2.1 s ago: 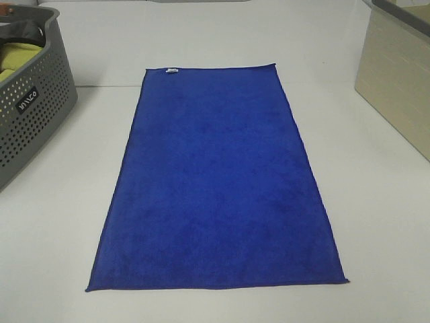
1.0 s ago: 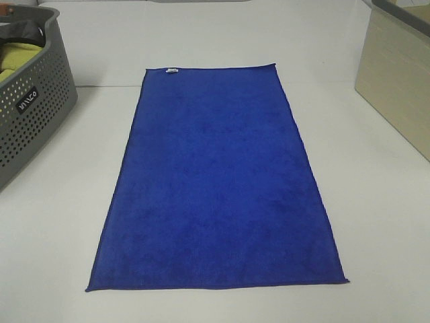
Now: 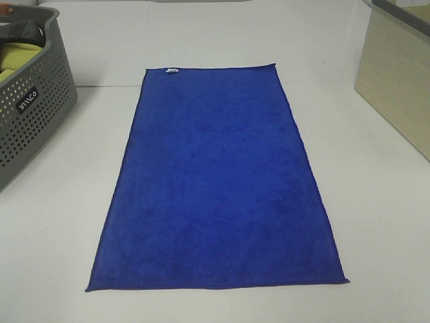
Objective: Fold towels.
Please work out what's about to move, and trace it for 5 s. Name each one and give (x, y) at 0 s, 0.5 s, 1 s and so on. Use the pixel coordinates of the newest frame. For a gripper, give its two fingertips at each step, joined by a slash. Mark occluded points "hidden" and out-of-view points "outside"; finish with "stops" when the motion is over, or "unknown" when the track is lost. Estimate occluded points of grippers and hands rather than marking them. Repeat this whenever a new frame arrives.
blue towel: (215, 186) (215, 186) (215, 186) (215, 186) (215, 186) (215, 186) (215, 186) (215, 186) (215, 186) (214, 189) (213, 204)
left gripper: outside outside outside outside outside (30, 166)/(0, 182) (70, 193)/(40, 209) (120, 226)/(91, 242) (129, 229)/(107, 241) (127, 242)/(123, 249) (107, 264)/(103, 271)
right gripper: outside outside outside outside outside (405, 188)/(429, 204) (366, 201)/(398, 217) (313, 218)/(354, 235) (292, 227)/(324, 237) (302, 233)/(312, 238) (318, 256)/(325, 262)

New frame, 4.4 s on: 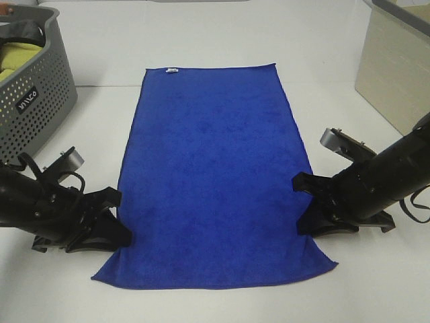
blue towel: (214, 186) (213, 201) (213, 217) (213, 191) (213, 165) (213, 146) (215, 139) (216, 134) stops
left gripper: (131, 238)/(127, 244) (111, 259)/(107, 266) (91, 281)/(87, 288) (110, 217)/(106, 223) (128, 152)/(125, 157) (142, 106)/(137, 110) (145, 93)/(138, 98) (152, 86)/(139, 93) (156, 97)/(132, 106) (142, 123)/(115, 136) (149, 147)/(121, 157)
right gripper: (298, 228)/(310, 233) (315, 251)/(323, 257) (331, 274)/(336, 281) (314, 208)/(319, 213) (297, 142)/(301, 146) (285, 95)/(289, 98) (282, 88)/(286, 91) (281, 86)/(295, 89) (287, 99)/(324, 105) (298, 123)/(334, 134) (283, 142)/(316, 154)

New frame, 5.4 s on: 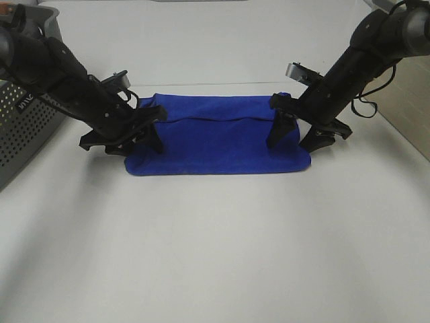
blue towel: (218, 135) (218, 142) (215, 166) (208, 154) (202, 144) (202, 145) (203, 146) (203, 146) (204, 146) (195, 145) (184, 142)
left gripper: (162, 150)/(134, 154) (149, 165)/(145, 166) (131, 189)/(127, 190) (124, 160)/(120, 162) (120, 135)/(116, 137) (133, 136)/(126, 138) (143, 130)/(108, 143) (134, 128)/(93, 140) (135, 134)/(117, 140) (125, 133)/(120, 136) (120, 121)/(116, 123)
right gripper: (269, 145)/(302, 149) (293, 160)/(298, 158) (306, 178)/(311, 176) (298, 152)/(303, 152) (291, 131)/(295, 132) (287, 140)/(294, 142) (272, 137)/(310, 153) (285, 132)/(330, 144) (285, 129)/(330, 141) stops

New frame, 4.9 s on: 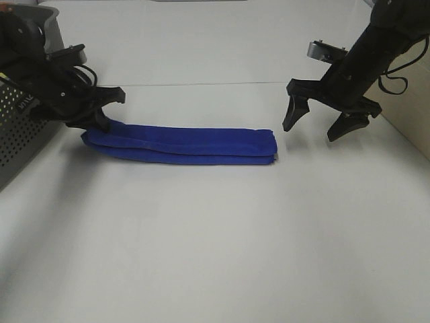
blue towel: (181, 144) (192, 138) (203, 133) (208, 137) (212, 140) stops
left gripper: (109, 127)/(105, 130) (152, 104)/(147, 106) (195, 80)/(189, 81) (229, 85)/(215, 94) (259, 83)/(236, 97) (212, 38)/(190, 52) (178, 7)/(156, 21) (176, 12)/(154, 25) (160, 13)/(135, 23) (106, 13)/(77, 15) outside
right gripper: (286, 129)/(330, 139) (285, 131)/(330, 141) (285, 132)/(330, 143) (282, 128)/(326, 141) (278, 119)/(322, 134) (217, 96)/(255, 121) (179, 86)/(213, 116) (207, 113)/(241, 133) (219, 107)/(256, 124) (259, 83)/(306, 96) (303, 69)/(359, 75)

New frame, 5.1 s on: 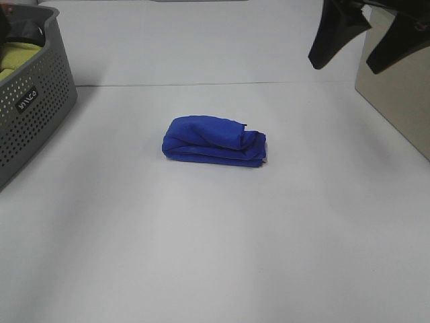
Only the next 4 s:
right gripper: (315, 66)/(373, 70) (398, 187)/(426, 200) outside outside outside outside outside outside outside

